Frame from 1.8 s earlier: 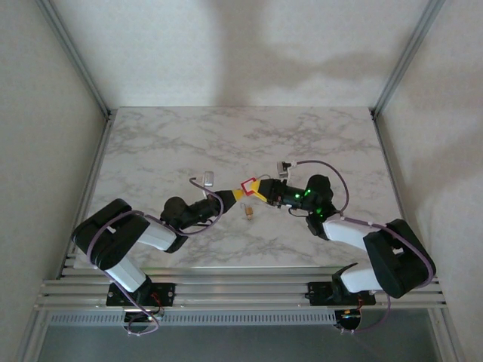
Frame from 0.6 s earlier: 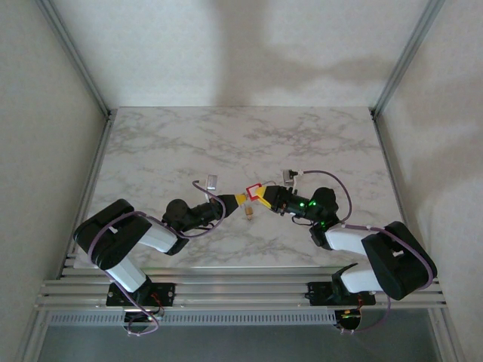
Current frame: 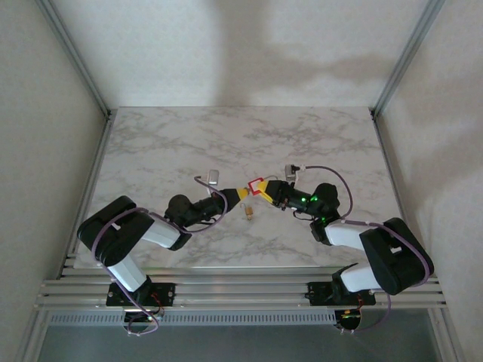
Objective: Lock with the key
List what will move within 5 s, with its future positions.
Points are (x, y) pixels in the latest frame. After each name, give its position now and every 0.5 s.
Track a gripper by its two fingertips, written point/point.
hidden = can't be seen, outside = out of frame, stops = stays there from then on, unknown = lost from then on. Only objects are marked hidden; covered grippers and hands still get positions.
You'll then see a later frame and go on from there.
red padlock: (260, 185) (268, 174) (270, 173) (273, 173) (274, 174) (274, 175) (273, 176) (272, 176) (271, 178) (270, 182) (269, 185)
silver key: (247, 191) (254, 178) (256, 176) (259, 175) (260, 176) (259, 177) (259, 178) (258, 178) (258, 181) (257, 184) (256, 188)
robot's left gripper: (246, 192)/(246, 192) (242, 191)/(242, 189) (249, 182)/(248, 178) (254, 184)/(257, 180) (257, 181)/(258, 175) (258, 180)/(258, 174) (258, 181)/(259, 176) (259, 181)/(260, 180) (259, 182)/(259, 182) (257, 187)/(257, 187) (256, 189)/(256, 189)
robot's right gripper: (259, 185)/(259, 187) (266, 174)/(266, 176) (267, 175)/(267, 178) (271, 170)/(271, 173) (272, 174)/(272, 177) (271, 174)/(270, 177) (269, 175)/(268, 178) (269, 176)/(268, 179) (269, 178)/(268, 181) (268, 182)/(268, 185) (268, 184)/(267, 187)

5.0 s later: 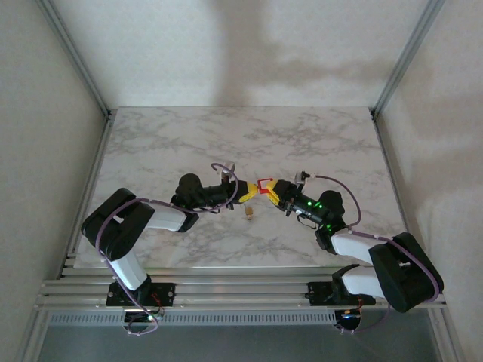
red padlock: (269, 185) (269, 187) (283, 181) (280, 182) (278, 182) (276, 181) stops
silver key: (256, 188) (256, 189) (268, 180) (265, 183) stops
robot's left gripper: (256, 189)/(256, 189) (254, 191)/(254, 191) (243, 178)/(243, 178) (246, 182)/(247, 174) (255, 185)/(257, 179) (259, 182)/(259, 176) (260, 183)/(260, 179) (261, 185)/(261, 183) (261, 185)/(261, 185) stops
robot's right gripper: (268, 184)/(267, 187) (268, 187)/(267, 190) (280, 180)/(279, 183) (278, 182)/(278, 185) (273, 182)/(272, 185) (272, 181)/(271, 184) (271, 180)/(271, 182) (271, 179)/(270, 182) (270, 180)/(270, 183) (270, 178)/(270, 182) (267, 177)/(266, 180)

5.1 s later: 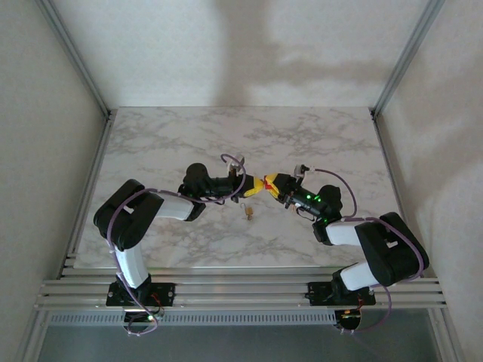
red padlock: (272, 183) (272, 184) (281, 181) (281, 181) (262, 194) (244, 206) (236, 209) (230, 208) (218, 207) (213, 207) (213, 206)
silver key: (262, 184) (259, 186) (253, 186) (227, 180) (201, 183) hidden hidden hidden (195, 203) stops
robot's left gripper: (263, 187)/(263, 187) (258, 189)/(258, 189) (252, 187)/(252, 186) (221, 177)/(221, 177) (198, 185)/(198, 185) (192, 195)/(192, 195) (190, 204)/(192, 203) (187, 203)/(195, 198) (166, 193)/(183, 184) (152, 197)/(171, 186) (153, 198)/(171, 188)
robot's right gripper: (267, 178)/(266, 180) (265, 180)/(265, 183) (275, 176)/(274, 179) (280, 171)/(281, 173) (254, 193)/(257, 195) (236, 207)/(239, 208) (230, 210)/(233, 211) (224, 205)/(228, 206) (209, 211)/(213, 211) stops

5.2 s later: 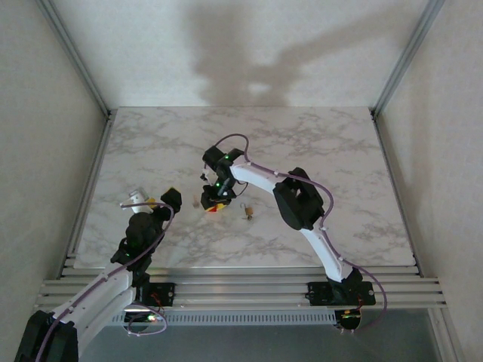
red padlock: (212, 206) (213, 206) (214, 206) (212, 206) (207, 204) (202, 202) stops
robot's left gripper: (153, 198)/(171, 188) (153, 198)/(171, 187) (152, 198)/(170, 187) (152, 198)/(171, 187) (153, 198)/(171, 188) (153, 199)/(171, 188) (155, 198)/(173, 188) (159, 197)/(178, 187) (165, 185)/(186, 175) (161, 187)/(181, 177) (159, 188)/(179, 178)
robot's right gripper: (207, 210)/(215, 209) (207, 208)/(220, 205) (213, 206)/(220, 204) (209, 205)/(213, 205) (205, 202)/(209, 202) (202, 202)/(209, 203) (210, 189)/(226, 187) (242, 201)/(269, 196) (246, 216)/(270, 211) (238, 208)/(258, 203) (241, 212)/(258, 207)

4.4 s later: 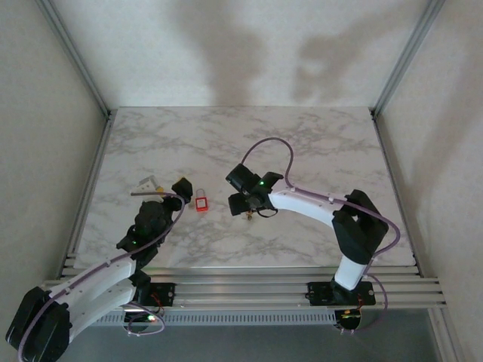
small brass padlock: (248, 210) hidden hidden hidden hidden hidden hidden hidden (239, 208) stops
robot's left gripper: (162, 187)/(182, 177) (159, 188)/(180, 178) (158, 188)/(179, 178) (158, 188)/(178, 178) (157, 188)/(178, 178) (160, 189)/(181, 179) (174, 193)/(194, 184) (195, 197)/(209, 189) (212, 205)/(221, 197) (224, 202)/(231, 197) (228, 203)/(234, 198)
robot's right gripper: (237, 207)/(259, 202) (241, 212)/(258, 207) (244, 213)/(258, 209) (244, 215)/(255, 212) (247, 214)/(255, 212) (248, 213)/(254, 212) (244, 214)/(249, 213) (242, 213)/(246, 212) stops

